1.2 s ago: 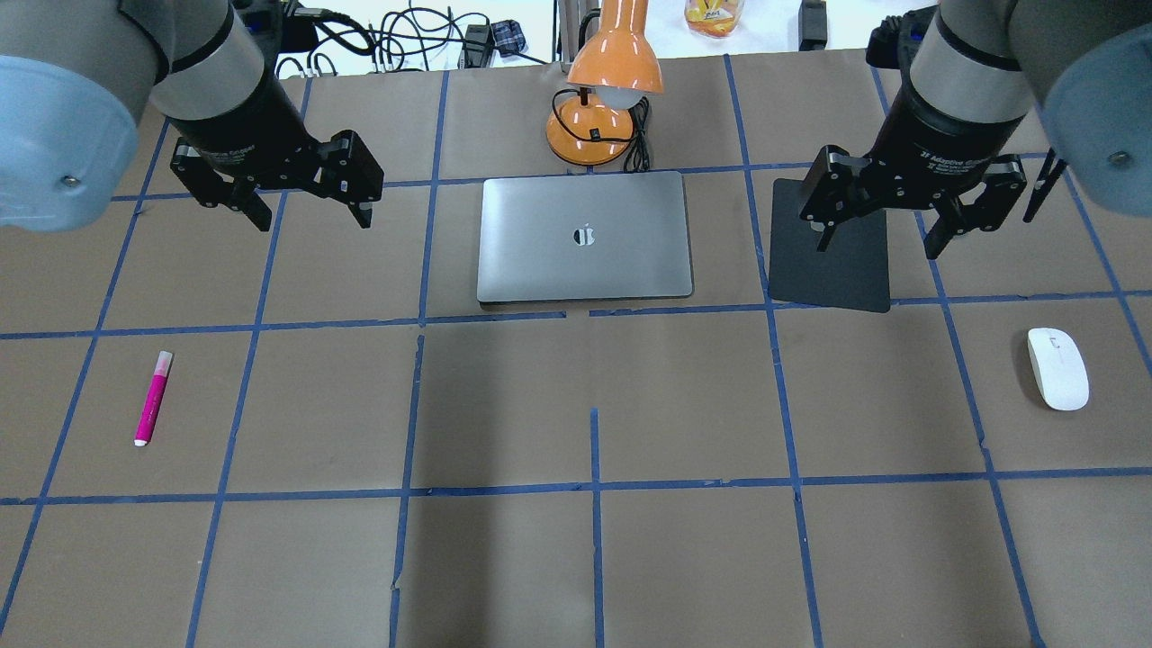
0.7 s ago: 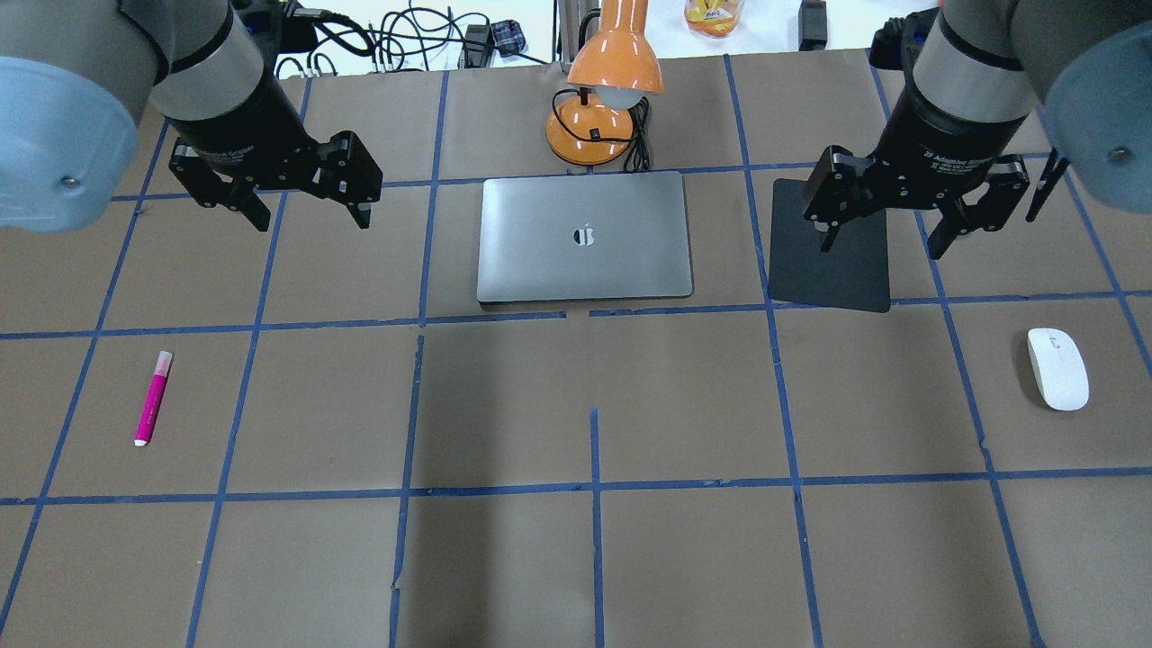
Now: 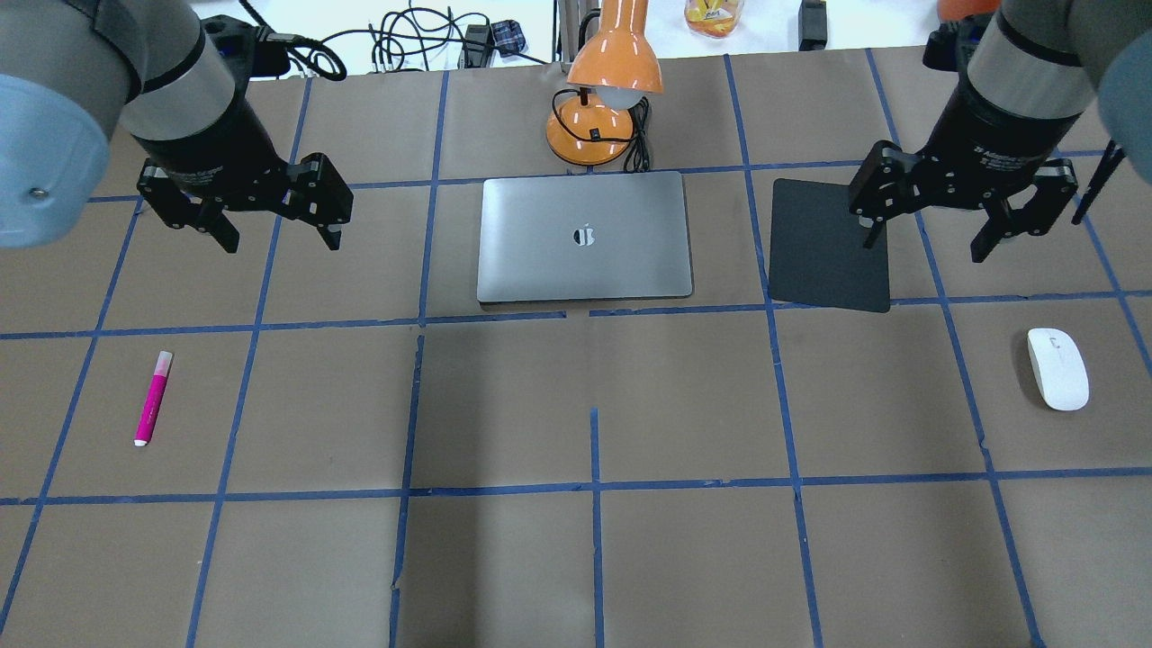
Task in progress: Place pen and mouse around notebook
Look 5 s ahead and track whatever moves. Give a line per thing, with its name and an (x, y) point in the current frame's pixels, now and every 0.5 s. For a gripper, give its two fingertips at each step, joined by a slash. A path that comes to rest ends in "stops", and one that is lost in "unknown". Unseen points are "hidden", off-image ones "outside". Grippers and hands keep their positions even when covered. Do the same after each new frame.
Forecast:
pink marker pen: (153, 398) (153, 398) (153, 398) (153, 398) (153, 398) (160, 398) (202, 391) (312, 366) (468, 377) (544, 371) (577, 369)
white computer mouse: (1058, 367) (1058, 367) (1058, 367) (1058, 367) (1058, 367) (1058, 367) (1058, 367) (1060, 367) (1066, 363) (1071, 338) (967, 259)
robot's left gripper: (217, 250)/(311, 249) (100, 297)/(186, 292) (69, 347)/(142, 350) (102, 400)/(164, 399) (127, 407)/(171, 406) (150, 411)/(161, 411) (194, 402)/(206, 397) (312, 375)/(324, 367) (478, 388)/(484, 378) (571, 367)/(573, 356) (596, 371)/(598, 351)
robot's right gripper: (897, 247)/(997, 262) (988, 284)/(1087, 296) (1028, 312)/(1120, 317) (1061, 351)/(1141, 355) (1050, 357)/(1123, 362) (1038, 362)/(1108, 368) (1026, 365)/(1094, 370) (1026, 366)/(1087, 371) (1040, 362)/(1084, 366) (1027, 311)/(1073, 311) (931, 241)/(975, 243)

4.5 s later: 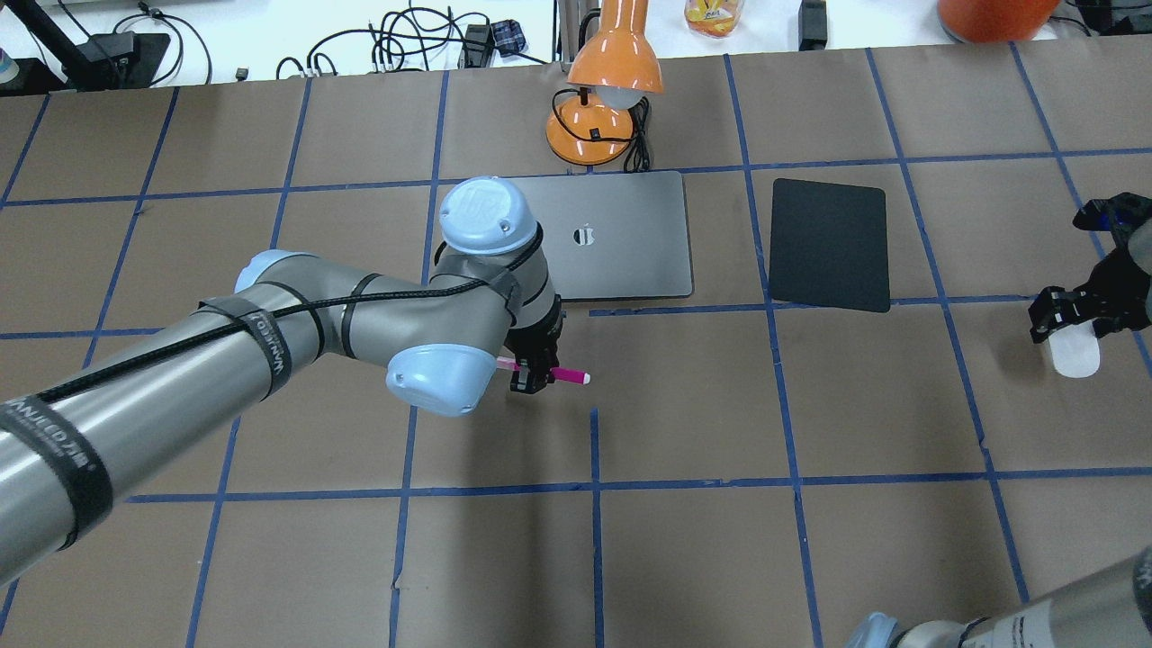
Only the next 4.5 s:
pink marker pen: (544, 371) (577, 369) (589, 369) stops
white computer mouse: (1071, 338) (967, 259) (906, 230) (871, 228) (835, 227) stops
robot's left gripper: (571, 367)/(573, 356) (596, 371)/(598, 351) (562, 361)/(586, 307) (443, 319)/(513, 285) (349, 265)/(436, 270) (292, 240)/(376, 258) (296, 236)/(385, 244) (303, 243)/(392, 246) stops
robot's right gripper: (1027, 311)/(1073, 311) (931, 241)/(975, 243) (844, 211)/(886, 214) (814, 217)/(854, 222) (810, 221)/(854, 227) (813, 198)/(876, 205) (813, 184)/(889, 192) (838, 209)/(933, 218) (837, 221)/(938, 229) (835, 225)/(935, 232)

